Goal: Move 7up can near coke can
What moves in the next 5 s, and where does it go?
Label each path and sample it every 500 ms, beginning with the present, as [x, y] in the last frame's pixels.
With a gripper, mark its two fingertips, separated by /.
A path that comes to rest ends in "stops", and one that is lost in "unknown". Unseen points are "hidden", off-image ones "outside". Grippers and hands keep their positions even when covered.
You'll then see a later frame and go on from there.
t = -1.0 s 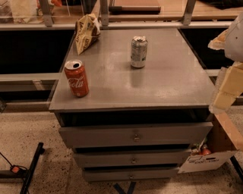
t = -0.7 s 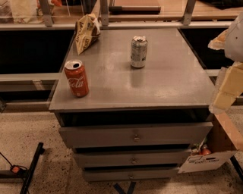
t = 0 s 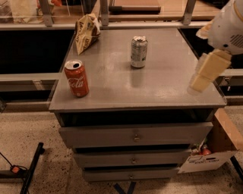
silver 7up can: [139, 52] [139, 52] [139, 52] [139, 52] [139, 52] [139, 52] [139, 52] [138, 52] [137, 52] [135, 51] [134, 47]
robot gripper: [193, 92]/[198, 70] [181, 84]/[186, 65] [169, 76]/[175, 60] [156, 67]/[162, 54] [142, 54]/[148, 45] [132, 47]/[137, 40] [131, 51]/[135, 42] [128, 52]/[133, 43] [128, 49]/[131, 41] [128, 46]/[131, 40] [128, 43]/[131, 37]

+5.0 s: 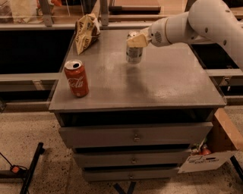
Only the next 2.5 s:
silver 7up can: [134, 47] [123, 43] [113, 47] [107, 52] [105, 57] [103, 61]
robot gripper: [128, 43]/[131, 37] [115, 41]/[118, 34] [106, 45]/[108, 37] [100, 51]/[101, 41] [99, 56]/[99, 46] [98, 60]/[98, 49]

